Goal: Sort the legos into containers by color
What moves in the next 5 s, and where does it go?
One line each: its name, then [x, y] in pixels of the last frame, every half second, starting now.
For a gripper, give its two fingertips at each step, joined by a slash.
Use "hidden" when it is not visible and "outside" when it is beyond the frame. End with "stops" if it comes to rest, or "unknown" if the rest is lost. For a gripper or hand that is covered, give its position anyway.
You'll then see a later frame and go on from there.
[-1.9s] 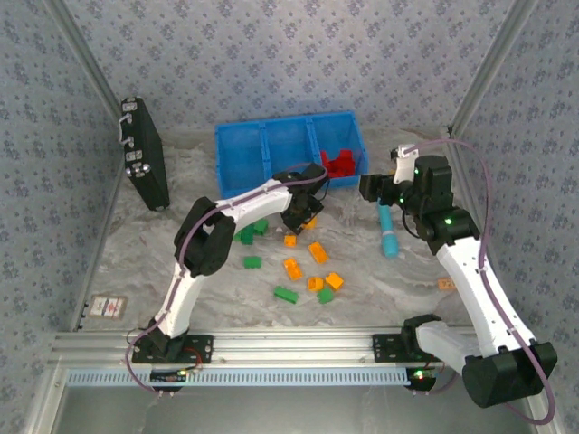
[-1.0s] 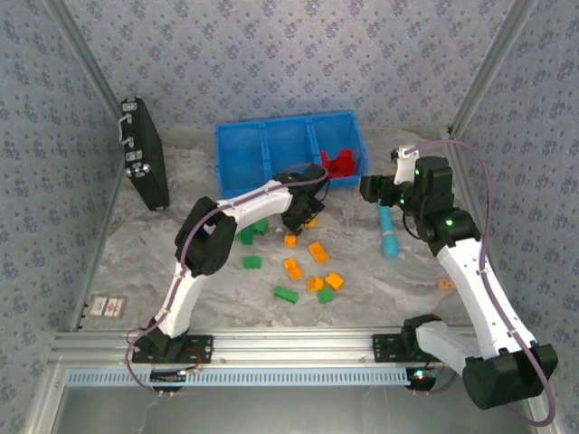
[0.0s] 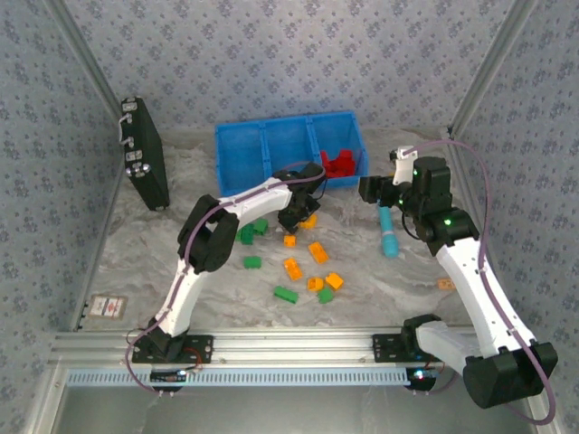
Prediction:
rounded orange lego: [308, 222] [308, 223] [308, 195] [302, 180] [294, 168] [288, 165] [285, 176] stops
long orange lego brick: [318, 252] [318, 252] [318, 252] [318, 252] [318, 252] [318, 252] [318, 252] [318, 252] [318, 250] [312, 222] [306, 195]
robot's left gripper: [294, 227]/[308, 213] [296, 226]/[306, 216] [296, 206]/[307, 198] [286, 139]/[297, 133] [278, 151]/[290, 147] [277, 149]/[293, 142] [254, 104]/[276, 97] [191, 130]/[224, 129] [150, 173]/[187, 171] [165, 218]/[198, 219] [185, 243]/[213, 239]
robot's right gripper: [363, 179]/[388, 177] [364, 179]/[389, 177] [361, 182]/[384, 181] [343, 200]/[365, 197] [323, 214]/[345, 209] [315, 220]/[336, 215] [311, 243]/[333, 236] [306, 256]/[324, 249] [311, 247]/[319, 244] [293, 168]/[301, 165] [287, 165]/[295, 162]

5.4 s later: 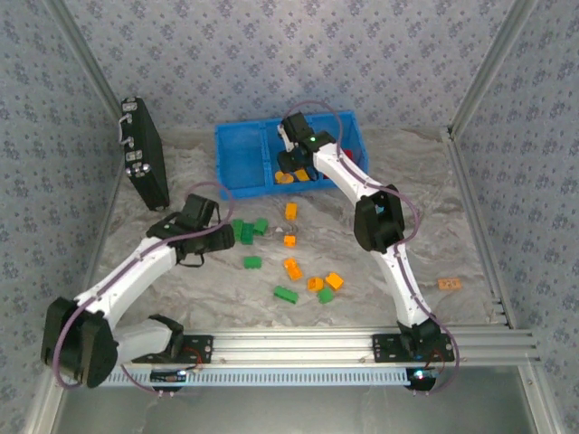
square green lego brick: [261, 226] [261, 226] [261, 226] [261, 226] [261, 226] hidden [249, 156] [247, 159] [245, 162] stops
robot's left gripper: [202, 241]/[227, 237] [244, 212]/[266, 215] [252, 214]/[270, 218] [257, 221]/[269, 224] [258, 221]/[266, 224] [247, 155]/[257, 157] [242, 146]/[250, 148] [232, 145]/[246, 147] [232, 146]/[249, 149] [215, 131]/[236, 135] [193, 165]/[217, 172]
robot's right gripper: [286, 164]/[298, 160] [290, 164]/[304, 159] [316, 191]/[332, 186] [321, 202]/[337, 197] [330, 214]/[348, 210] [332, 249]/[351, 248] [323, 274]/[344, 273] [330, 282]/[351, 280] [327, 281]/[346, 279] [331, 283]/[343, 281] [321, 252]/[331, 250]

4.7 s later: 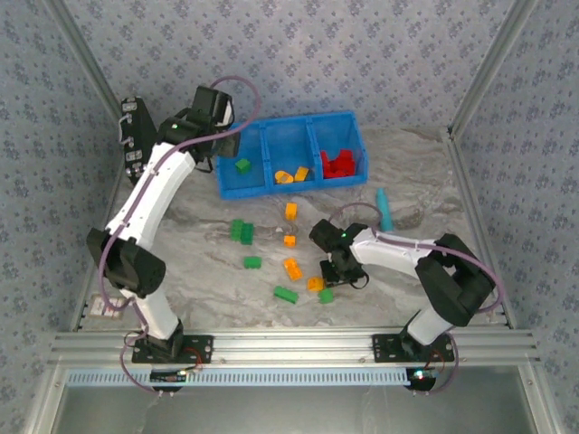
robot's left gripper: [209, 139]/[230, 143] [185, 178]/[210, 186] [194, 211]/[218, 217] [239, 220]/[261, 225] [275, 213]/[294, 217] [285, 211]/[302, 214] [286, 204]/[302, 207] [283, 211]/[294, 213] [283, 206]/[292, 208] [286, 149]/[295, 150] [281, 161]/[294, 163]
robot's right gripper: [332, 282]/[342, 281] [313, 218]/[323, 217] [289, 174]/[298, 173] [288, 181]/[301, 177] [311, 159]/[327, 156] [343, 164]/[361, 163] [356, 223]/[374, 224] [355, 221]/[374, 222] [353, 234]/[371, 235] [337, 247]/[360, 246] [324, 247]/[348, 244]

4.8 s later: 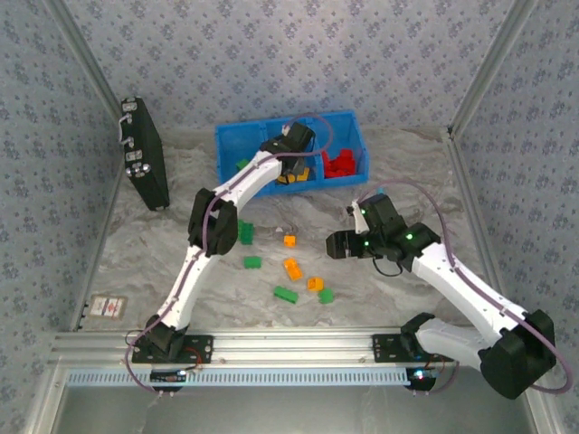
small orange lego brick: [289, 241] [289, 241] [289, 241] [289, 241] [291, 241] [293, 227] hidden hidden hidden [285, 170] [285, 170]
robot's left gripper: [282, 163]/[291, 165] [278, 153]/[298, 155] [232, 107]/[261, 110] [157, 172]/[194, 175] [175, 216]/[207, 217] [193, 257]/[220, 251] [207, 272]/[231, 261] [225, 273]/[244, 258] [250, 266]/[260, 250] [258, 268]/[266, 257] [255, 269]/[266, 252]
robot's right gripper: [330, 246]/[354, 244] [314, 245]/[338, 241] [280, 245]/[302, 238] [279, 241]/[301, 236] [284, 240]/[298, 237] [292, 238]/[302, 236] [286, 179]/[296, 178] [285, 162]/[297, 162] [284, 162]/[298, 160] [296, 151]/[311, 149] [304, 154]/[318, 152]

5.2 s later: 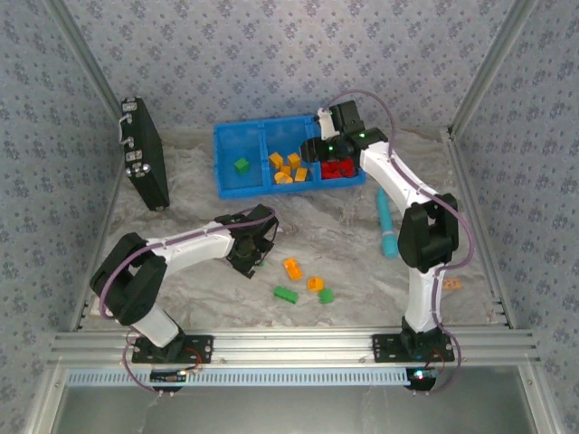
rectangular green lego brick: [254, 262] [254, 264] [244, 240] hidden hidden hidden hidden hidden [250, 174] stops
stepped orange lego brick: [292, 269] [292, 269] [292, 269] [292, 269] [292, 269] [292, 269] [293, 269] [294, 269] [294, 254] [292, 218] [291, 182]
robot's left gripper: [252, 269]/[264, 252] [251, 269]/[257, 261] [240, 242]/[246, 237] [230, 161]/[236, 158] [234, 172]/[240, 169] [234, 171]/[243, 167] [232, 164]/[244, 158] [208, 124]/[226, 116] [172, 189]/[195, 183] [164, 234]/[188, 229] [164, 245]/[189, 240]
robot's right gripper: [305, 153]/[319, 151] [304, 153]/[318, 150] [311, 174]/[327, 171] [299, 242]/[315, 236] [292, 255]/[310, 249] [291, 263]/[310, 256] [289, 270]/[307, 263] [286, 274]/[304, 266] [287, 263]/[297, 258] [285, 211]/[294, 207] [281, 159]/[290, 157]

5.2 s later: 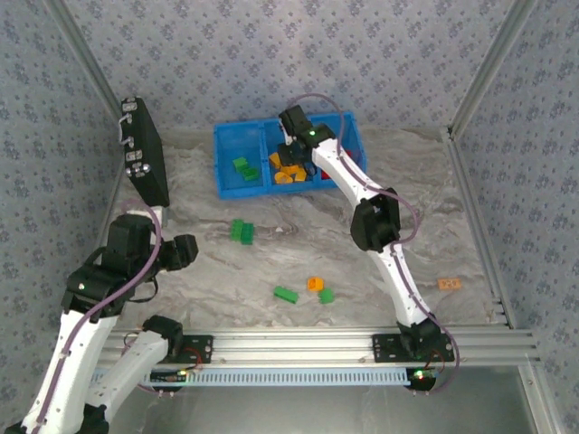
square green lego brick: [326, 296] [326, 296] [326, 296] hidden hidden hidden hidden hidden hidden [231, 184] [234, 185]
robot's left gripper: [168, 246]/[192, 242] [178, 232]/[203, 234] [199, 217]/[222, 224] [214, 219]/[236, 230] [212, 218]/[234, 229] [211, 217]/[234, 228] [212, 216]/[235, 226] [196, 213]/[221, 222] [186, 221]/[212, 227] stops
robot's right gripper: [286, 158]/[295, 156] [281, 169]/[295, 164] [304, 218]/[325, 211] [315, 287]/[341, 282] [320, 294]/[343, 291] [320, 298]/[336, 296] [325, 294]/[334, 293] [299, 193]/[306, 192] [249, 161]/[255, 159] [237, 167]/[248, 161] [264, 190]/[277, 183]

